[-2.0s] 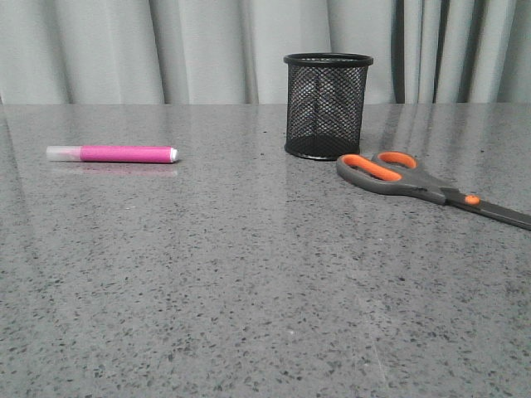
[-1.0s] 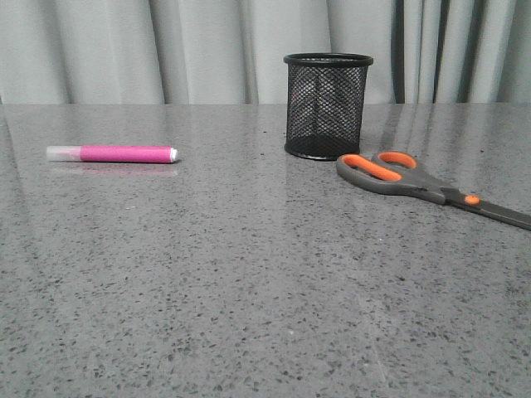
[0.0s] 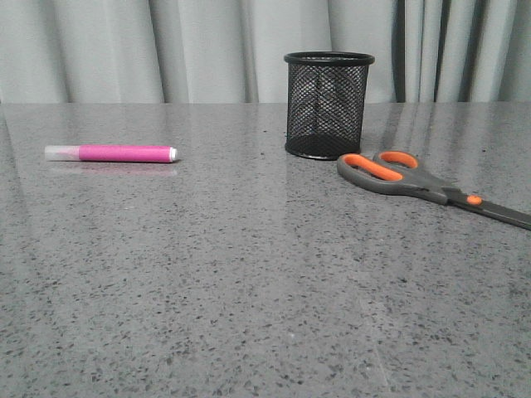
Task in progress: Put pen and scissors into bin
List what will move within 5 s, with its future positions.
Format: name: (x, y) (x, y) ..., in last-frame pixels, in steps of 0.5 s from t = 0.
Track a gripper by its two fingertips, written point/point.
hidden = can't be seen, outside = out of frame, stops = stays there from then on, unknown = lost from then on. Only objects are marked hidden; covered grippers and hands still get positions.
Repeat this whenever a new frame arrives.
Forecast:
pink pen: (112, 154) (112, 154) (112, 154) (113, 154) (113, 153) (115, 140) (117, 109) hidden (348, 33) (340, 70) (331, 90)
robot's left gripper: outside outside outside (98, 64)/(109, 70) (152, 137)/(145, 154) (165, 158)/(160, 171) (165, 117)/(164, 120) outside outside (394, 23)/(406, 23) outside

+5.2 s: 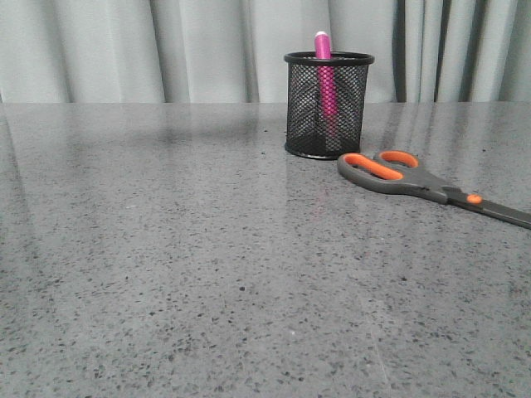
grey and orange scissors: (438, 189) (438, 189) (438, 189) (438, 189) (438, 183) (435, 152) (433, 120) (422, 86) (376, 38) (339, 7) (336, 38)
robot's right gripper: outside (522, 38)/outside (441, 107)/(474, 115) (461, 165)/(495, 153) (421, 204)/(452, 191) (411, 215)/(436, 196) (418, 207)/(429, 199) (406, 49)/(424, 45) outside outside (336, 33)/(354, 32)

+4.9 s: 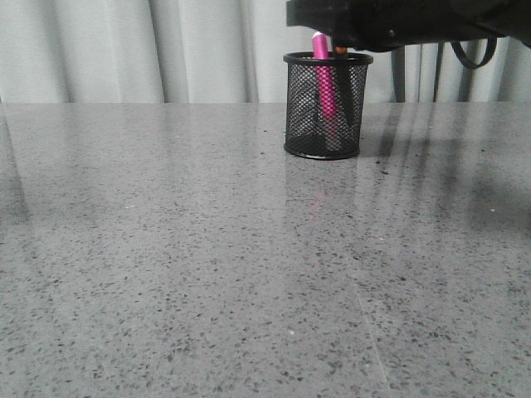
pink pen: (328, 91) (319, 88) stops
grey and orange scissors: (339, 35) (324, 51) (302, 60) stops
robot's right gripper: (334, 30)/(353, 29) (331, 22)/(362, 21) outside outside stops

